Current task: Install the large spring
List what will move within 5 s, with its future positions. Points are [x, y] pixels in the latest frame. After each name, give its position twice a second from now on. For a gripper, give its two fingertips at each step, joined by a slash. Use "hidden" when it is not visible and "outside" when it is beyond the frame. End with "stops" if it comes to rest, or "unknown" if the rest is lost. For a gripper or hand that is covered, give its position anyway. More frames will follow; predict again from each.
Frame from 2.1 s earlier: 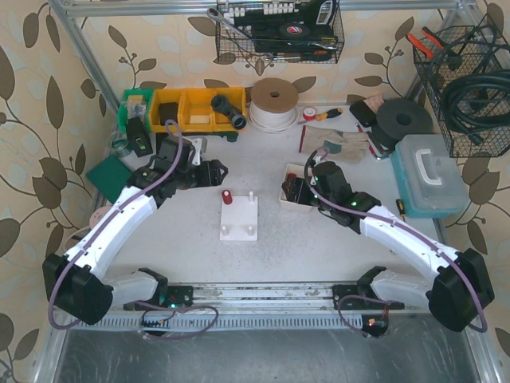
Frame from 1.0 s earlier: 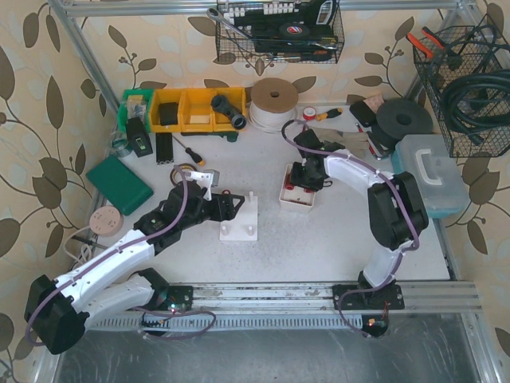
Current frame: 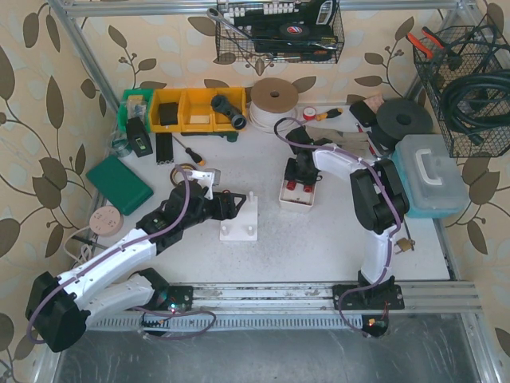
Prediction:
large red spring: [292, 183] [292, 184] [292, 184] [292, 179] [280, 173] [257, 178] [252, 186] [254, 186] [251, 190] stops
robot's left gripper: [225, 196]/[245, 197] [225, 196]/[245, 197] [225, 196]/[245, 197] [226, 197]/[246, 199] [225, 199]/[244, 200] [217, 173]/[236, 170] [225, 190]/[242, 183] [230, 189]/[246, 181] [233, 188]/[249, 179] [240, 190]/[253, 184] [241, 192]/[253, 186]
robot's right gripper: [289, 178]/[302, 182] [286, 183]/[298, 185] [289, 183]/[296, 185] [286, 177]/[294, 178] [282, 175]/[289, 173] [250, 188]/[255, 182] [255, 190]/[260, 183] [254, 190]/[260, 183] [248, 196]/[254, 189] stops

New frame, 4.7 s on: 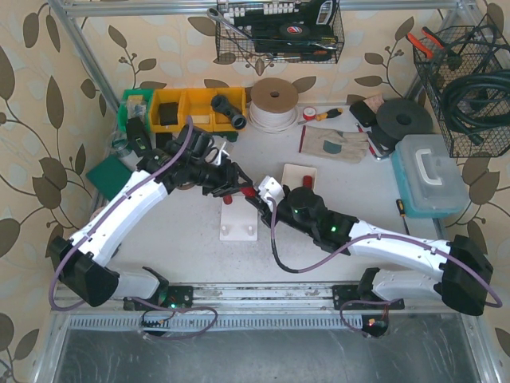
large red spring: [249, 191] [249, 191] [247, 193] [236, 185] [232, 180] [242, 183] [250, 185] [251, 190] [249, 194] stops
robot's left gripper: [241, 189]/[252, 184] [241, 192]/[253, 187] [243, 191]/[251, 188] [237, 189]/[245, 186] [222, 175]/[232, 175] [238, 178]/[247, 179] [248, 180]/[256, 182] [247, 185]/[256, 186] [246, 189]/[255, 190] [244, 192]/[253, 193] [242, 190]/[251, 191]
robot's right gripper: [247, 197]/[253, 190] [247, 197]/[252, 190] [246, 199]/[252, 192] [239, 205]/[257, 181] [275, 160]/[304, 155] [282, 169]/[306, 172] stops

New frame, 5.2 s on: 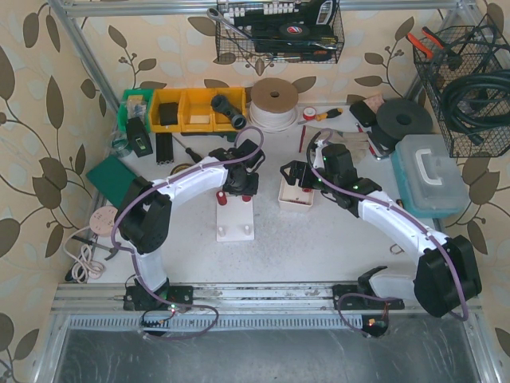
robot's left gripper: [242, 190]/[251, 191] [243, 192]/[251, 193] [243, 192]/[252, 193] [242, 187]/[263, 189] [246, 177]/[268, 178] [238, 174]/[259, 175] [283, 175]/[301, 175] [299, 184]/[309, 184] [295, 188]/[308, 187] [294, 186]/[308, 185] [287, 185]/[296, 185]
robot's right gripper: [282, 169]/[304, 172] [282, 169]/[304, 172] [282, 168]/[306, 172] [284, 167]/[307, 172] [304, 164]/[326, 172] [311, 180]/[334, 190] [342, 171]/[360, 187] [340, 168]/[356, 183] stops

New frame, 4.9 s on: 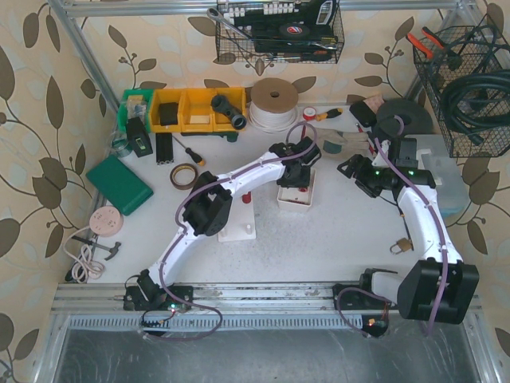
robot's left gripper: [291, 184]/[302, 184] [286, 186]/[297, 186] [292, 181]/[309, 180] [292, 186]/[307, 185] [286, 188]/[300, 187] [289, 187]/[296, 187] [287, 188]/[294, 190] [297, 182]/[302, 186] [293, 189]/[299, 191] [307, 182]/[313, 181] [306, 184]/[312, 183]
robot's right gripper: [339, 167]/[356, 181] [340, 166]/[356, 180] [340, 166]/[356, 180] [340, 166]/[357, 180] [340, 166]/[357, 180] [340, 166]/[357, 180] [333, 164]/[348, 177] [325, 163]/[333, 180] [310, 172]/[320, 189] [311, 168]/[319, 184] [314, 164]/[320, 179]

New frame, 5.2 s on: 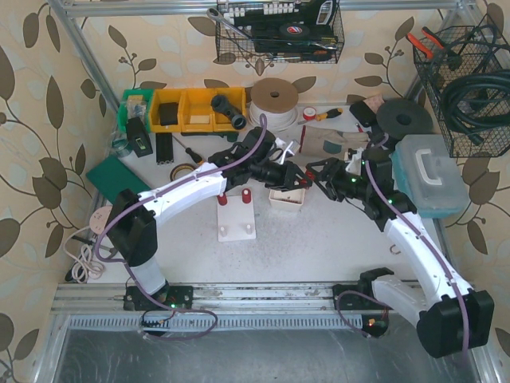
large red spring: [307, 177] [305, 180] [306, 180] [312, 172] [318, 166] [320, 162] [320, 161] [319, 163] [320, 166] [305, 176] [262, 194]
robot's left gripper: [305, 185]/[311, 184] [303, 187]/[309, 186] [303, 188]/[309, 188] [293, 185]/[308, 183] [307, 165]/[312, 154] [310, 165]/[314, 155] [314, 169]/[318, 163] [316, 169]/[321, 163] [317, 167]/[320, 163] [303, 180]/[308, 177] [236, 193]/[245, 195]
robot's right gripper: [308, 166]/[314, 179] [306, 171]/[310, 178] [304, 173]/[308, 179] [309, 168]/[312, 174] [323, 156]/[323, 163] [326, 152]/[326, 160] [323, 152]/[322, 159] [324, 154]/[323, 161] [323, 155]/[323, 162] [325, 151]/[329, 175] [288, 174]/[306, 187]

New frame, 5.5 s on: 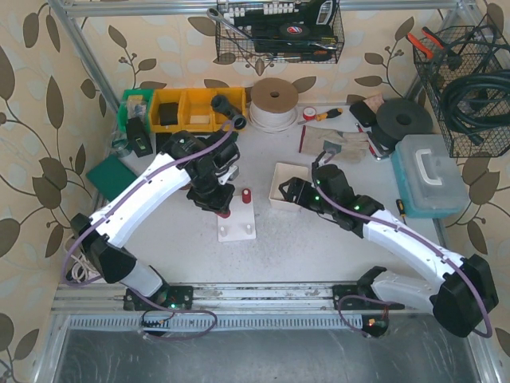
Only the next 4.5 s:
large red spring: [222, 211] [217, 219] [213, 227] [219, 226] [221, 225] [221, 226] [220, 226] [221, 227] [223, 227] [226, 226]
robot's left gripper: [217, 211]/[226, 214] [215, 215]/[224, 219] [209, 230]/[218, 233] [216, 226]/[225, 229] [219, 225]/[228, 228] [217, 226]/[226, 229] [217, 227]/[226, 229] [217, 226]/[226, 229] [220, 226]/[229, 229] [223, 225]/[231, 228]

